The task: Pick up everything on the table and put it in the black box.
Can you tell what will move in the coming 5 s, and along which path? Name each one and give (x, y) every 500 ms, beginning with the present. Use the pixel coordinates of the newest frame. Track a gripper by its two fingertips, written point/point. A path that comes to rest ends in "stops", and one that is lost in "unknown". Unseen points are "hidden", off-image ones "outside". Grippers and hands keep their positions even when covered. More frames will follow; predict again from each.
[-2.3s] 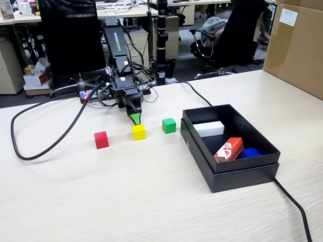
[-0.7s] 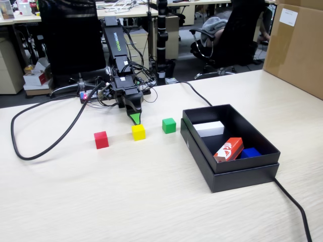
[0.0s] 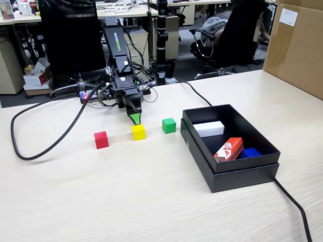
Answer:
red cube: (101, 140) (101, 140) (101, 140) (101, 140) (101, 140) (101, 140) (101, 140) (101, 140) (101, 140) (113, 128) (133, 107)
black robot gripper: (138, 126)/(138, 113) (139, 120)/(140, 112) (139, 114)/(141, 111) (129, 79)/(126, 78) (117, 83)/(112, 86) (102, 106)/(99, 113) (100, 127)/(97, 136) (101, 139)/(99, 150) (102, 141)/(100, 151) (112, 129)/(113, 137) (131, 108)/(134, 115)

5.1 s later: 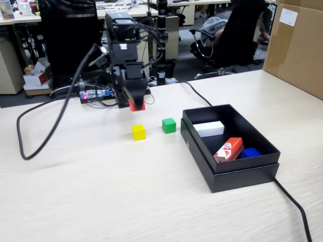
red cube: (137, 103) (163, 116) (189, 130) (210, 141) stops
yellow cube: (139, 133) (139, 133) (139, 133) (139, 133) (139, 133) (139, 133) (139, 133) (139, 133) (139, 133) (137, 131) (144, 112)
black robot gripper: (135, 104)/(139, 110) (159, 115)/(166, 120) (183, 126)/(194, 130) (202, 130)/(217, 134) (195, 96)/(212, 88) (148, 103)/(158, 100) (136, 113)/(143, 120) (136, 125)/(141, 133) (136, 133)/(140, 143) (136, 133)/(137, 141) (141, 114)/(144, 120)

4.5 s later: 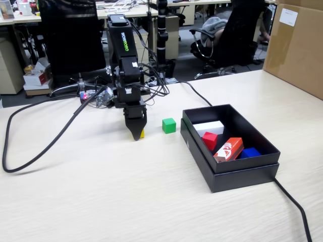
yellow cube: (137, 131) (144, 112) (203, 108) (207, 126) (210, 131) stops
green cube: (169, 126) (169, 126) (169, 126) (169, 126) (169, 126) (169, 126) (169, 126) (169, 126) (169, 126) (169, 126) (168, 118)
black robot gripper: (136, 133)/(137, 141) (141, 114)/(144, 120) (198, 110)/(209, 114) (201, 128)/(213, 132) (198, 124)/(214, 126) (183, 103)/(198, 97) (165, 106)/(176, 107) (158, 112)/(167, 118) (164, 120)/(174, 127) (165, 123)/(175, 131) (164, 117)/(172, 123)

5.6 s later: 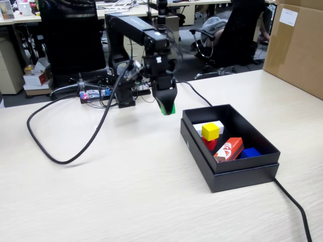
green cube: (168, 107) (183, 116) (197, 124) (207, 135) stops
black robot gripper: (164, 109)/(168, 115) (176, 112)/(184, 117) (189, 115)/(200, 118) (197, 116)/(211, 119) (175, 100)/(190, 95) (151, 114)/(160, 107) (142, 124)/(146, 114) (137, 128)/(138, 113) stops

